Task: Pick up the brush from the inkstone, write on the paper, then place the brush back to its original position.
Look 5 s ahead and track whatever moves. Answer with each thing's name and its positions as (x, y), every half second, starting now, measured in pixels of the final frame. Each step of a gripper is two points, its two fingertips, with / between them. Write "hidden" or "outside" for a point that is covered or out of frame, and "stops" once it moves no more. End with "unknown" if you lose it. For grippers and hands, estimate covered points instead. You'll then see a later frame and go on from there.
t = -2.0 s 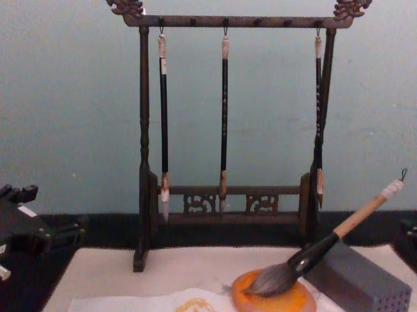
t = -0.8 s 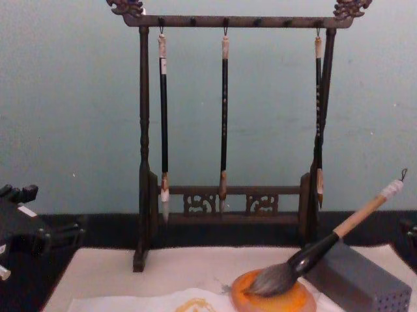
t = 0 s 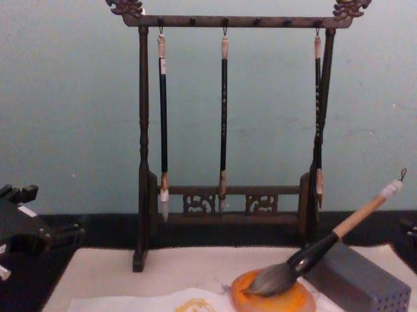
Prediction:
robot's right gripper: (403, 220)/outside (403, 220)/outside (403, 220)/outside (400, 217)/outside (389, 205)/outside (382, 194)/(413, 224) (367, 189)/(394, 226) (353, 183)/(377, 219) (343, 183)/(365, 217) (341, 182)/(363, 216) (345, 183)/(368, 217)

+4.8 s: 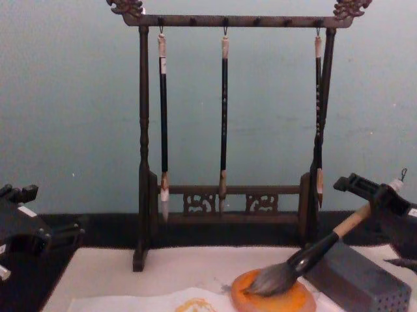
large calligraphy brush with wooden handle: (318, 249) (318, 249) (318, 249) (318, 249) (319, 248) (319, 248) (318, 231) (318, 201) (318, 185) (322, 182) (340, 192)
robot's right gripper: (342, 183)/(365, 217) (349, 183)/(372, 218) (349, 184)/(373, 218) (351, 189)/(368, 214) (359, 198)/(364, 206) (360, 199)/(364, 205) (359, 176)/(363, 183) (351, 141)/(356, 146) (338, 119)/(344, 121) (331, 118)/(336, 117) (347, 132)/(352, 128)

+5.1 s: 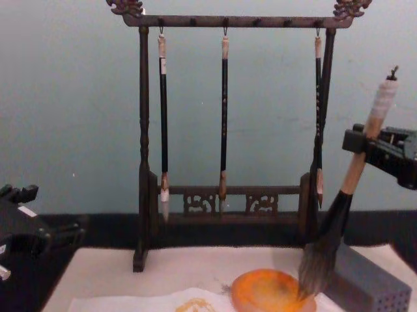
large calligraphy brush with wooden handle: (345, 195) (365, 213) (372, 222) (373, 233) (370, 244) (370, 256) (375, 269) (385, 278) (391, 274) (382, 222) (364, 188)
robot's right gripper: (351, 133)/(357, 128) (368, 148)/(373, 142) (378, 158)/(383, 150) (371, 171)/(376, 162) (364, 185)/(369, 175) (363, 199)/(368, 189) (368, 211)/(372, 199) (382, 219)/(384, 206) (393, 218)/(396, 204) (390, 152)/(395, 142) (377, 113)/(383, 108)

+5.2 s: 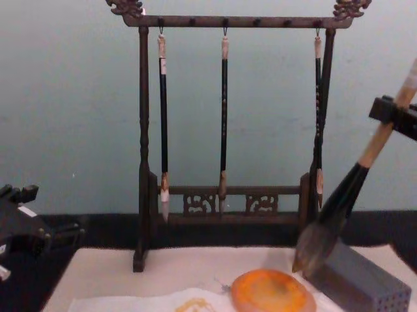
large calligraphy brush with wooden handle: (355, 177) (348, 182) (338, 195) (330, 209) (326, 219) (324, 227) (324, 229) (322, 232) (321, 234) (321, 235) (318, 238)
robot's right gripper: (378, 101)/(384, 99) (378, 115)/(383, 118) (369, 139)/(373, 144) (363, 154)/(367, 159) (357, 166)/(360, 171) (358, 172)/(361, 177) (359, 174)/(363, 180) (355, 179)/(358, 184) (355, 182)/(358, 187) (355, 182)/(358, 188) (350, 177)/(359, 192)

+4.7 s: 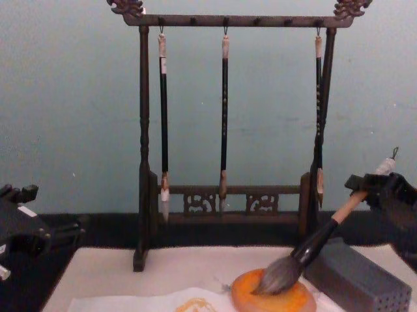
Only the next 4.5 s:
large calligraphy brush with wooden handle: (321, 235) (316, 240) (313, 243) stops
robot's right gripper: (354, 181)/(358, 189) (348, 173)/(361, 195) (347, 169)/(364, 199) (346, 169)/(364, 199) (364, 175)/(382, 205) (380, 171)/(409, 188) (360, 194)/(406, 179) (357, 205)/(405, 185) stops

